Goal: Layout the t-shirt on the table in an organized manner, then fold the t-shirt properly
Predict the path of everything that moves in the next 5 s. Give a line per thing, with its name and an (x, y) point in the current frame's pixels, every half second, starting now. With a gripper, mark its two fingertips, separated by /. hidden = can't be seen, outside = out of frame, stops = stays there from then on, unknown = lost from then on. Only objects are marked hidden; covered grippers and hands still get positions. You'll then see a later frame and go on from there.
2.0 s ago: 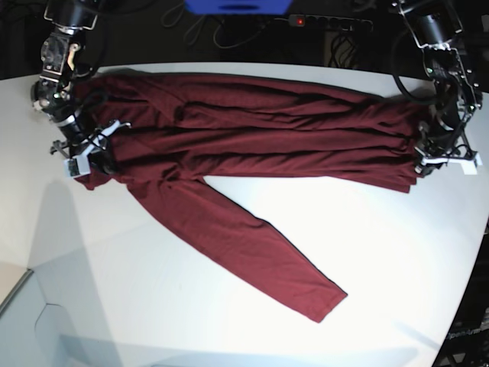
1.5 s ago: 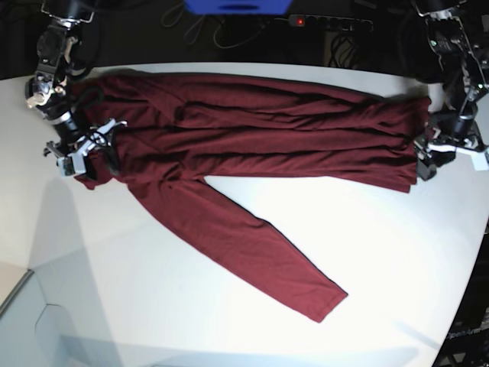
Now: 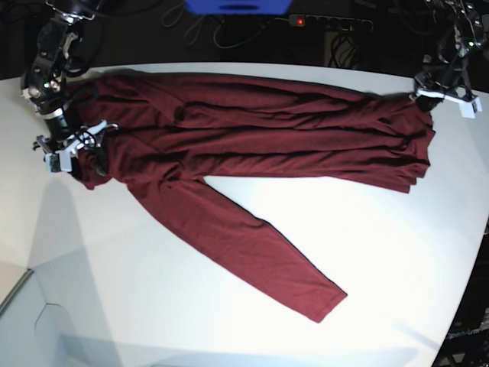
robot's left gripper: (423, 112)/(422, 112) (434, 172)/(433, 172) (430, 170)/(429, 171) (431, 162)/(415, 174) (447, 166)/(433, 180) (443, 163)/(429, 178) (443, 163)/(429, 177) (442, 162)/(429, 176) (443, 167)/(429, 181) stops
robot's right gripper: (104, 176)/(82, 179) (105, 176)/(83, 180) (105, 177)/(83, 181) (93, 194)/(70, 198) (123, 235)/(101, 240) (215, 234)/(187, 250) (204, 247)/(175, 255) (208, 252)/(178, 260) (219, 245)/(198, 253) (209, 249)/(208, 249) (232, 250)/(230, 251)

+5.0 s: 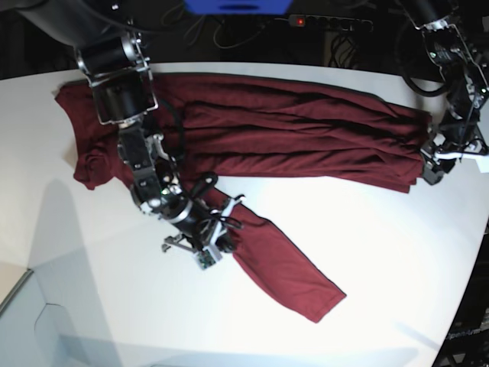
dark red long-sleeve t-shirt: (240, 154) (239, 148) (238, 141) (238, 139) (238, 139) (238, 139) (238, 139) (238, 139) (237, 138) (236, 135) (235, 133)
robot's left gripper: (443, 170)/(430, 185) (444, 170)/(430, 185) (443, 184)/(431, 199) (423, 215)/(410, 228) (349, 239)/(318, 249) (267, 256)/(224, 243) (253, 242)/(213, 230) (249, 239)/(212, 219) (237, 231)/(236, 231) (301, 266)/(299, 266) (391, 222)/(390, 222)
robot's right gripper: (232, 250)/(230, 251) (249, 219)/(248, 220) (282, 153)/(281, 154) (298, 125)/(297, 127) (296, 112)/(286, 124) (301, 108)/(288, 124) (301, 109)/(288, 125) stops

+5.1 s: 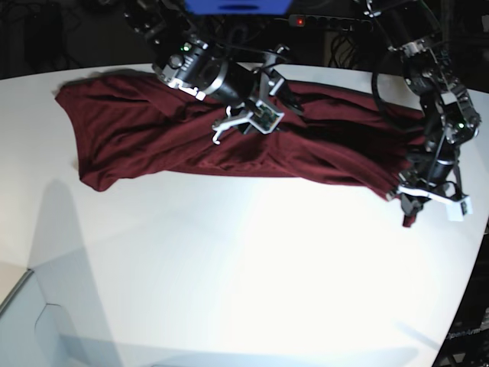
dark red long-sleeve t-shirt: (235, 132) (235, 131) (235, 131) (235, 131) (235, 131) (235, 131) (235, 131) (238, 131) (256, 133) (249, 133) (243, 133)
robot's left gripper: (408, 215)/(407, 215) (437, 185)/(436, 185) (425, 163)/(424, 165) (421, 156)/(397, 164) (452, 165)/(424, 171) (435, 168)/(403, 168) (422, 166)/(393, 167) (410, 163)/(405, 164) (436, 163)/(433, 163) (443, 177)/(439, 177) (406, 165)/(401, 164)
robot's right gripper: (300, 112)/(287, 128) (301, 112)/(288, 128) (300, 112)/(288, 129) (297, 115)/(284, 131) (273, 135)/(253, 154) (274, 134)/(252, 154) (274, 135)/(252, 155) (274, 137)/(252, 158) (259, 144)/(237, 164) (256, 145)/(234, 163) (248, 149)/(226, 166)

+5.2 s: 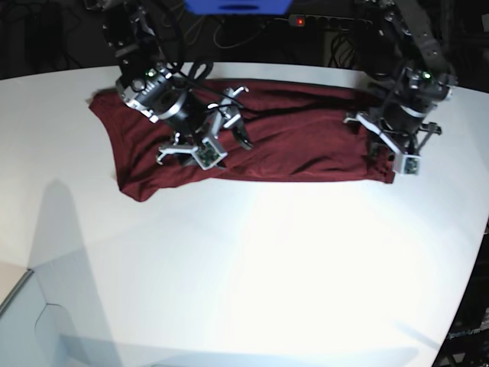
dark red long-sleeve t-shirt: (240, 133) (235, 133) (230, 133) stops
robot's left gripper: (379, 157)/(375, 156) (328, 165)/(323, 164) (281, 170)/(276, 168) (273, 157)/(268, 154) (256, 161)/(251, 159) (252, 167)/(233, 157) (301, 176)/(297, 175) (281, 145)/(281, 145) (242, 135)/(242, 135) (298, 160)/(297, 160) (266, 208)/(266, 208)
robot's right gripper: (248, 149)/(226, 166) (231, 161)/(208, 177) (222, 168)/(198, 183) (193, 187)/(167, 198) (193, 183)/(168, 195) (193, 183)/(168, 195) (174, 191)/(149, 201) (178, 191)/(152, 201) (161, 195)/(135, 203) (153, 193)/(127, 201) (153, 186)/(128, 193)

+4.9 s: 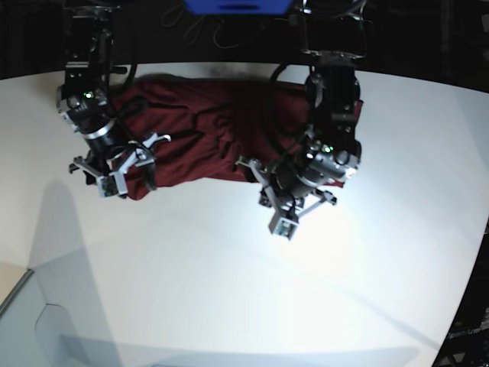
dark red long-sleeve t-shirt: (227, 133) (229, 133) (230, 133) (231, 133) (235, 133) (245, 134) (249, 134) (268, 134) (293, 135) stops
robot's left gripper: (263, 199)/(263, 199) (318, 195)/(317, 194) (376, 181)/(376, 181) (380, 174)/(380, 174) (407, 161)/(407, 161) (425, 139)/(424, 139) (424, 135)/(424, 135) (410, 146)/(410, 146) (429, 125)/(429, 125) (415, 123)/(415, 123) (392, 129)/(392, 129)
robot's right gripper: (153, 190)/(128, 198) (118, 183)/(93, 186) (126, 162)/(91, 163) (138, 144)/(105, 144) (141, 142)/(139, 142) (152, 166)/(151, 166) (152, 159)/(150, 159) (236, 158)/(234, 159) (318, 157)/(316, 158) (327, 172)/(325, 174) (359, 153)/(358, 155)

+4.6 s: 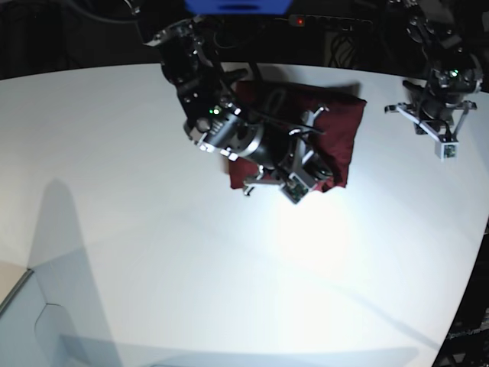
robot's left gripper: (417, 130)/(417, 130) (390, 129)/(390, 129) (393, 122)/(393, 122) (426, 115)/(425, 115) (428, 120)/(428, 120) (429, 120)/(429, 120) (435, 116)/(435, 116) (442, 110)/(442, 110) (445, 138)/(444, 138) (385, 207)/(356, 205) (364, 192)/(335, 189)
robot's right gripper: (328, 176)/(326, 177) (357, 154)/(356, 155) (373, 159)/(359, 177) (294, 140)/(271, 157) (308, 115)/(283, 134) (329, 118)/(328, 120) (389, 97)/(388, 99) (377, 106)/(372, 116) (358, 150)/(344, 170) (238, 172)/(220, 183) (222, 176)/(203, 187)

